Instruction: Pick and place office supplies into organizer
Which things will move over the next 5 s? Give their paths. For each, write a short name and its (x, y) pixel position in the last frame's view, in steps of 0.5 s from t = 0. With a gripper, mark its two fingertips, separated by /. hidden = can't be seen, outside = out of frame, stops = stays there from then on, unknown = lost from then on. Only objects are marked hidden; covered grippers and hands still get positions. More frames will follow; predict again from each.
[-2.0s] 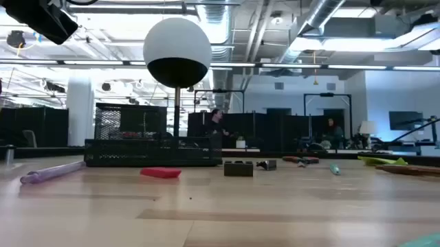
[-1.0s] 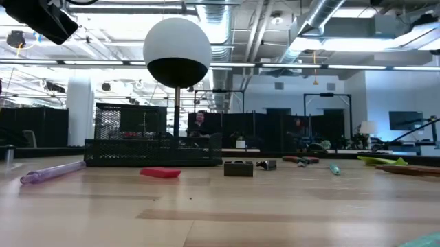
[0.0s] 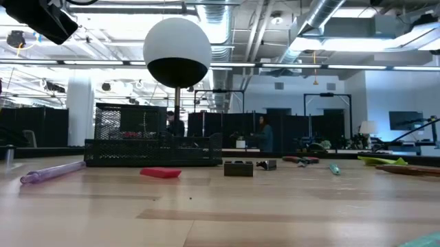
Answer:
robot's left gripper: (67, 38)/(67, 38) (67, 38)/(67, 38) (67, 38)/(67, 38) (67, 38)/(67, 38) (67, 38)/(67, 38) (67, 38)/(67, 38) (76, 44)/(76, 44) outside (132, 3)/(132, 3) outside outside
robot's right gripper: outside outside outside outside outside outside outside outside outside outside (293, 70)/(293, 70)

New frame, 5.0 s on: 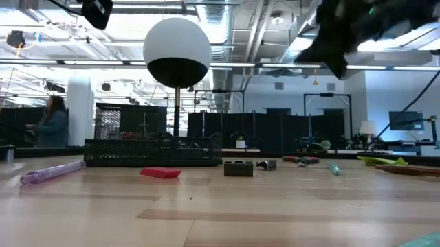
red and black scissors: (301, 161) (301, 161) (301, 161) (301, 161) (302, 161) (300, 156) (258, 88) (227, 24) (165, 22) (139, 14) (137, 9)
robot's left gripper: outside outside (128, 13)/(128, 13) (129, 17)/(129, 17) (127, 25)/(127, 25) (127, 25)/(127, 25) (127, 25)/(127, 25) outside outside outside outside
robot's right gripper: (293, 70)/(293, 70) (307, 120)/(307, 120) (314, 150)/(318, 149) (313, 159)/(319, 158) (307, 163)/(313, 162) (307, 161)/(309, 161) (252, 100)/(253, 101) (230, 27)/(231, 28) (169, 18)/(170, 19) outside outside

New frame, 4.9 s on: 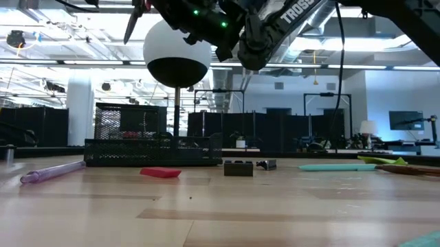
red and black scissors: (137, 10) (133, 5) (129, 18) (110, 58) (67, 139) (58, 156) (58, 156) (58, 156) (58, 156) (58, 156) (63, 152)
robot's left gripper: outside outside outside outside outside (128, 37)/(128, 37) (120, 60)/(120, 60) (90, 92)/(90, 92) (56, 123)/(56, 124) (53, 144)/(57, 150) (59, 153)/(62, 161)
robot's right gripper: outside outside outside (120, 11)/(120, 11) (131, 38)/(131, 38) (138, 25)/(138, 25) outside (271, 11)/(271, 11) (262, 31)/(262, 31) stops

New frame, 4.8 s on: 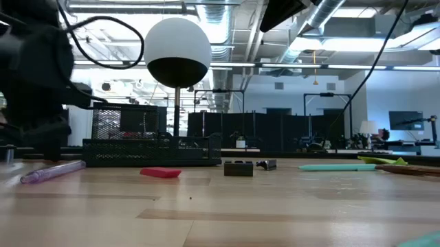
red and black scissors: (58, 156) (69, 146) (80, 135) (92, 105) (98, 62) (115, 61) (118, 60) (132, 61) (141, 63) (118, 62) (96, 68)
robot's left gripper: (53, 151)/(57, 159) (60, 159)/(64, 166) (61, 163)/(62, 164) (55, 97)/(55, 97) (45, 47)/(45, 47) (64, 53)/(64, 53) (62, 36)/(62, 36) (89, 48)/(89, 48) (105, 58)/(105, 58) (94, 38)/(94, 38) (50, 55)/(50, 55)
robot's right gripper: (261, 32)/(261, 32) (263, 33)/(263, 33) (264, 35)/(264, 35) (265, 33)/(265, 33) (270, 25)/(270, 25) (271, 24)/(271, 24) (272, 25)/(272, 25) (273, 23)/(273, 23) (273, 23)/(273, 23) (276, 39)/(276, 39) (276, 37)/(276, 37)

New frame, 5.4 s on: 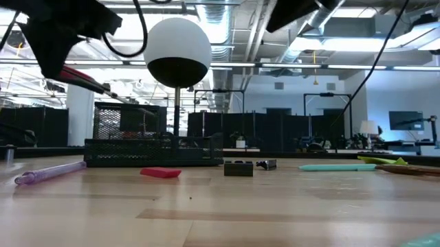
red and black scissors: (102, 90) (113, 89) (137, 81) (153, 75) (155, 83) (157, 91) (163, 96) (170, 102) (177, 104) stops
black mesh desk organizer: (149, 139) (153, 139) (169, 139) (191, 137) (182, 140) (172, 143) stops
robot's left gripper: (50, 77)/(50, 77) (61, 79)/(61, 79) (95, 75)/(95, 75) (117, 71)/(117, 71) (113, 80)/(113, 80) (125, 77)/(125, 77) (132, 85)/(126, 87) (149, 62)/(143, 67) (116, 40)/(115, 39) (116, 64)/(117, 63) (112, 73)/(114, 73)
robot's right gripper: (265, 31)/(265, 31) (248, 31)/(248, 31) (247, 37)/(247, 37) (249, 38)/(249, 38) (250, 36)/(250, 36) (250, 36)/(250, 36) (250, 36)/(250, 36) (252, 37)/(252, 37) (278, 19)/(278, 19) (349, 29)/(349, 29) (366, 64)/(366, 64)

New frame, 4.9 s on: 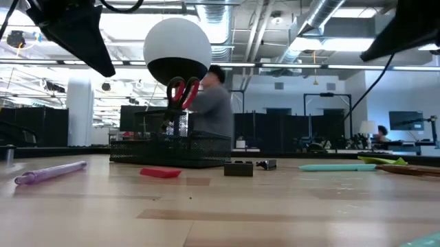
orange scissors: (414, 171) (414, 171) (414, 171) (414, 171) (414, 171) (414, 171) (414, 171) (413, 171) (407, 172) (401, 172) (333, 104)
robot's left gripper: (111, 77)/(113, 76) (124, 32)/(127, 29) (120, 40)/(124, 38) (119, 49)/(122, 47) (118, 49)/(122, 47) (124, 46)/(127, 44) (125, 47)/(129, 45) (124, 48)/(127, 47) (124, 48)/(127, 47) (124, 48)/(127, 47) (132, 41)/(134, 39)
robot's right gripper: (364, 61)/(364, 61) (356, 72)/(356, 72) (378, 93)/(378, 93) (426, 157)/(426, 157) (437, 160)/(436, 160) outside outside outside outside outside (387, 144)/(387, 144)

